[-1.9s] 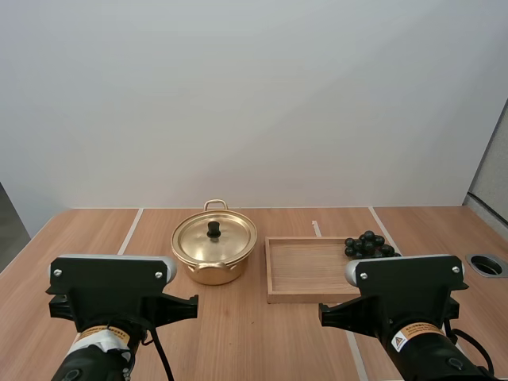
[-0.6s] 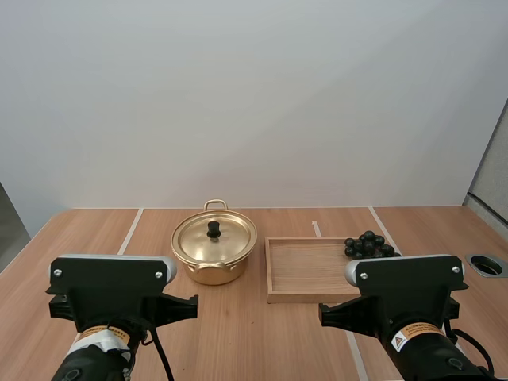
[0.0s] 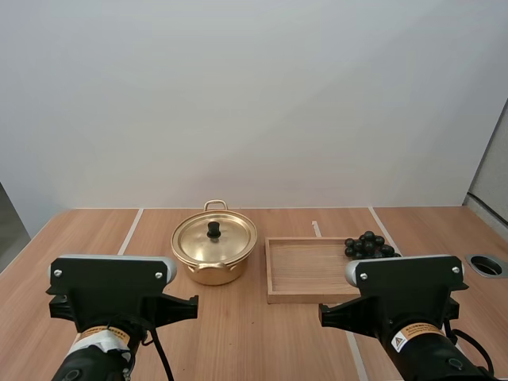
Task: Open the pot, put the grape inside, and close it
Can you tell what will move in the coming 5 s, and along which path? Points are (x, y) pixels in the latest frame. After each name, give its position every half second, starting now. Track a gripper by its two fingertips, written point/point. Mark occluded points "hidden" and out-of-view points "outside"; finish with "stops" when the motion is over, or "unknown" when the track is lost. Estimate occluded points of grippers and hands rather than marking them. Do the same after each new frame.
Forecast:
robot's left gripper: (147, 270)/(147, 270) (147, 270)/(147, 270) (146, 270)/(146, 270) (122, 183)/(122, 183) (137, 160)/(137, 160) (157, 179)/(157, 179) (186, 166)/(186, 166) (182, 171)/(212, 188) (184, 178)/(214, 197) (201, 189)/(226, 209) (201, 213)/(225, 232)
robot's right gripper: (365, 279)/(365, 279) (365, 279)/(365, 279) (365, 277)/(365, 277) (378, 203)/(378, 203) (368, 170)/(368, 170) (357, 171)/(357, 171) (357, 151)/(357, 151) (347, 154)/(374, 145) (348, 177)/(388, 161) (346, 187)/(385, 172) (346, 187)/(385, 172)

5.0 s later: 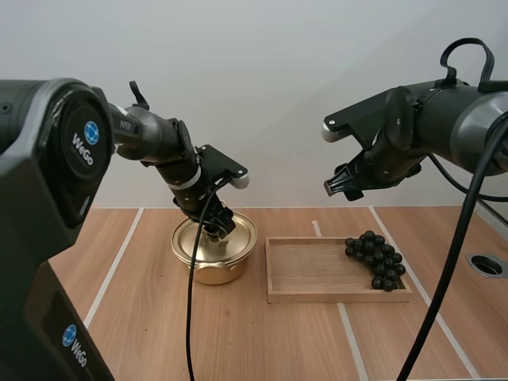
gold pot lid with black knob: (214, 237) (214, 236) (213, 232) (213, 213) (211, 186) (207, 146) (202, 120) (200, 113) (201, 113) (194, 60) (172, 8)
bunch of dark grapes: (377, 259) (377, 259) (377, 259) (377, 259) (377, 259) (377, 259) (377, 259) (376, 260) (376, 260) (374, 247) (367, 205)
robot's left gripper: (201, 213)/(225, 232) (202, 216)/(225, 234) (211, 223)/(220, 229) (211, 222)/(220, 228) (207, 162)/(218, 169) (201, 123)/(213, 132) (195, 103)/(208, 113) (193, 96)/(206, 106) (194, 97)/(207, 107) (188, 65)/(204, 75) outside
robot's right gripper: (346, 187)/(385, 172) (346, 186)/(385, 170) (346, 186)/(385, 170) (358, 202)/(396, 187) (351, 233)/(384, 221) (352, 243)/(385, 230) (351, 252)/(382, 239) (352, 259)/(381, 245) (355, 255)/(377, 245) (355, 250)/(375, 241) (354, 188)/(374, 182)

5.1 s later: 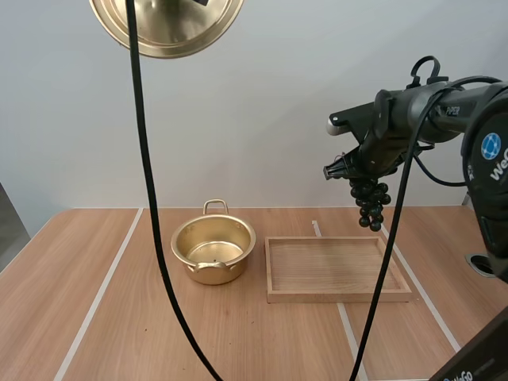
bunch of dark grapes: (365, 194) (314, 184) (247, 169) (221, 183) (211, 207) (212, 221) (214, 233) (214, 237) (215, 241) (217, 246) (217, 247)
robot's right gripper: (350, 178)/(370, 173) (313, 160)/(321, 158) (246, 142)/(254, 140) (214, 159)/(221, 156) (208, 180)/(215, 177) (207, 199)/(213, 196) (208, 214)/(214, 212) (210, 227)/(216, 224) (211, 233)/(216, 230) (214, 236)/(219, 234) (216, 234)/(221, 231)

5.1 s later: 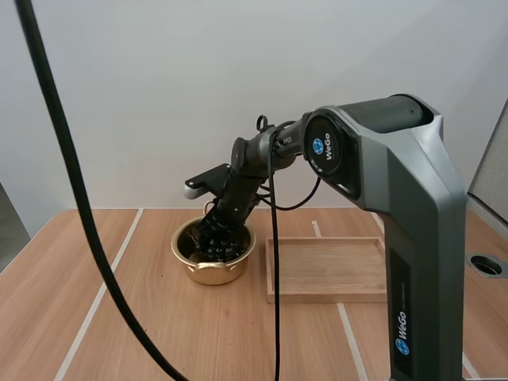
gold pot lid with black knob: hidden hidden hidden hidden hidden hidden (152, 0) (172, 57) (193, 135) (205, 175) (209, 199)
robot's left gripper: outside outside outside outside outside outside outside (161, 41)/(180, 48) (185, 126)/(200, 131) (197, 166)/(210, 170) (205, 188)/(216, 192)
robot's right gripper: (217, 237)/(222, 234) (217, 240)/(222, 237) (205, 245)/(228, 231) (200, 223)/(225, 209) (194, 200)/(219, 187) (251, 150)/(279, 140) (325, 113)/(358, 107) (345, 104)/(382, 98) (348, 136)/(387, 130) (348, 172)/(378, 168) (364, 169)/(364, 169)

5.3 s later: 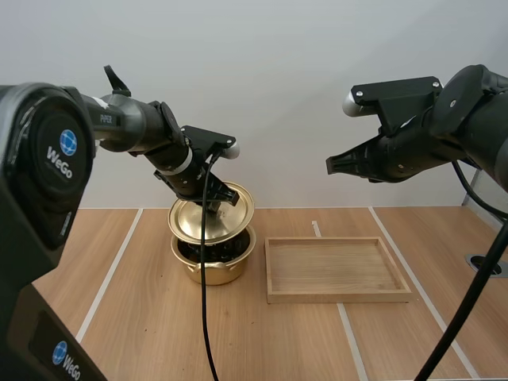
gold pot lid with black knob: (211, 213) (212, 226) (213, 234) stops
robot's left gripper: (206, 200)/(217, 204) (207, 214)/(218, 217) (207, 221)/(218, 225) (207, 222)/(218, 226) (206, 224)/(216, 228) (206, 225)/(216, 228) (194, 221)/(223, 232) (196, 187)/(226, 198) (193, 110)/(222, 121) (202, 86)/(202, 86) (187, 88)/(187, 88)
robot's right gripper: (365, 168)/(365, 168) (365, 168)/(365, 168) (365, 168)/(365, 168) (363, 167)/(363, 167) (362, 166)/(362, 166) (362, 166)/(362, 166) (362, 166)/(362, 166) (362, 166)/(362, 166) (362, 166)/(362, 166) (361, 165)/(361, 165) (350, 151)/(350, 151)

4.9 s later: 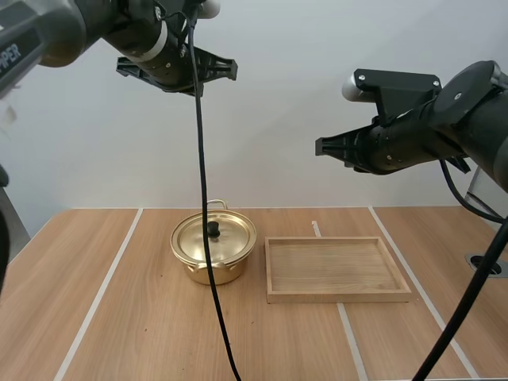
robot's left gripper: (196, 86)/(196, 86) (165, 107)/(166, 107) (150, 152)/(150, 152) (142, 203)/(142, 203) (150, 241)/(150, 241) (157, 266)/(157, 266) (156, 269)/(157, 269) (154, 262)/(154, 262) (153, 257)/(153, 257) (147, 265)/(147, 265) (142, 271)/(142, 271)
robot's right gripper: (350, 157)/(351, 157) (330, 141)/(330, 141) (348, 178)/(349, 178) (347, 218)/(347, 218) (355, 222)/(356, 222) (347, 267)/(347, 267) (345, 278)/(345, 278) (344, 279)/(344, 279) (345, 280)/(345, 280) (351, 281)/(351, 281) (364, 281)/(365, 281)

